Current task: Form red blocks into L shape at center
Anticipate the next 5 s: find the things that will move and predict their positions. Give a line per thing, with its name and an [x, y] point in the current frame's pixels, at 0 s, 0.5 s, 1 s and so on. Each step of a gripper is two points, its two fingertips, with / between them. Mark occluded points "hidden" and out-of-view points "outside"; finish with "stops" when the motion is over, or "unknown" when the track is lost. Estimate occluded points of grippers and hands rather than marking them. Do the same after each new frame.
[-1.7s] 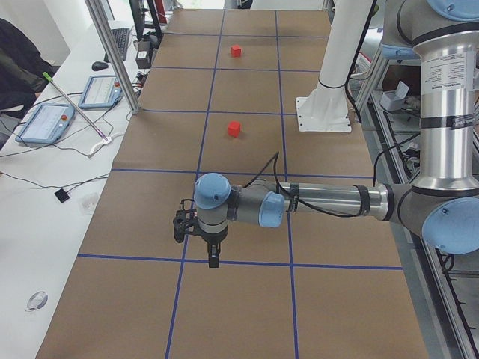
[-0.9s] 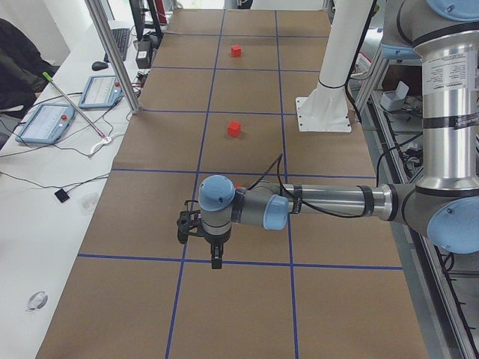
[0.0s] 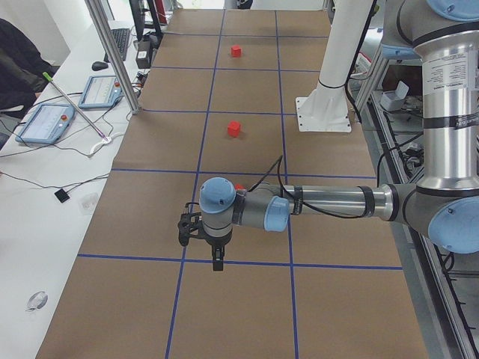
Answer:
robot's right gripper: [242, 9]/[240, 3] [242, 10]/[240, 4] [240, 17]/[240, 12] [237, 28]/[238, 22] [235, 40]/[233, 34] [236, 46]/[231, 39] [239, 51]/[233, 45] [239, 54]/[234, 48] [237, 54]/[234, 50] [235, 50]/[232, 46] [233, 53]/[231, 49]

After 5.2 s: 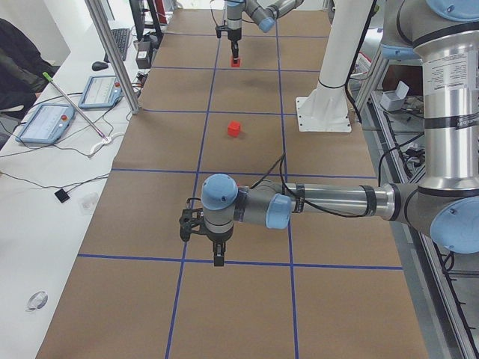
red block: [235, 61] [236, 79] [237, 96] [239, 105] [240, 109] [240, 110] [239, 110] [239, 110] [239, 110] [239, 110] hidden
robot's left gripper: [219, 261]/[220, 235] [219, 261]/[220, 234] [219, 260]/[220, 234] [219, 260]/[220, 233] [219, 260]/[221, 234] [219, 260]/[220, 233] [219, 260]/[220, 233] [220, 260]/[221, 234] [220, 260]/[221, 234] [219, 259]/[220, 233] [214, 238]/[218, 213]
robot's right gripper: [235, 62]/[234, 58] [239, 86]/[239, 81] [236, 103]/[236, 97] [238, 111]/[239, 105] [239, 113]/[240, 107] [238, 114]/[239, 108] [238, 114]/[239, 108] [238, 114]/[239, 107] [238, 114]/[239, 106] [234, 107]/[236, 97] [230, 79]/[233, 71]

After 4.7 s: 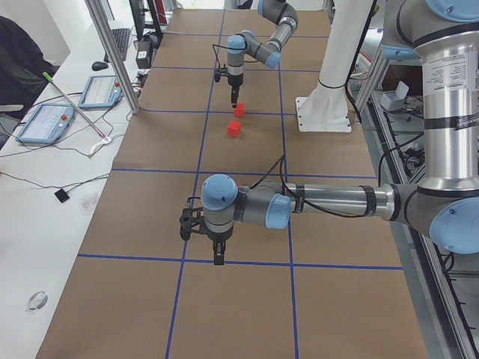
red block: [234, 129] hidden hidden hidden hidden hidden [233, 128] [233, 127] [233, 126] [229, 117] [226, 111]
robot's left gripper: [218, 255]/[220, 229] [214, 222]/[218, 198] [218, 173]/[224, 153] [230, 142]/[237, 126] [234, 131]/[242, 119] [231, 130]/[240, 119] [229, 132]/[238, 121] [229, 133]/[237, 123] [231, 130]/[236, 123] [225, 118]/[229, 111] [221, 108]/[223, 101]
robot's right gripper: [232, 98]/[235, 89] [229, 68]/[231, 61] [228, 52]/[230, 44] [230, 44]/[231, 37] stops

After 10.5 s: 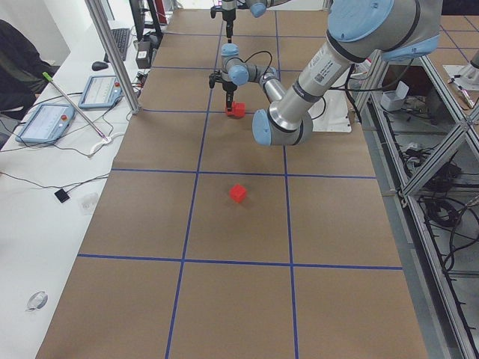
robot's left gripper: [229, 111]/[230, 105] [230, 111]/[231, 105] [230, 112]/[231, 106] [229, 112]/[230, 105] [228, 111]/[230, 101] [229, 106]/[231, 94] [230, 142]/[234, 128] [231, 195]/[230, 177] [231, 193]/[218, 179] [234, 195]/[221, 183] [236, 197]/[222, 185]

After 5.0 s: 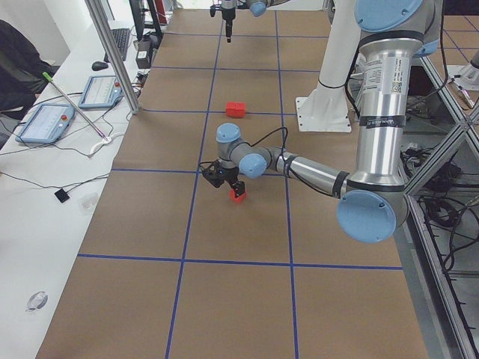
red block: [238, 193] [238, 193] [238, 193] [236, 187] [232, 170] [227, 152] [226, 139] [227, 129] [228, 119] stops
robot's left gripper: [236, 197]/[222, 184] [239, 198]/[225, 186] [242, 201]/[228, 189] [244, 201]/[232, 191] [239, 183]/[231, 177] [229, 149]/[220, 145] [222, 128]/[213, 126] [231, 123]/[221, 122] [234, 121]/[225, 120] stops

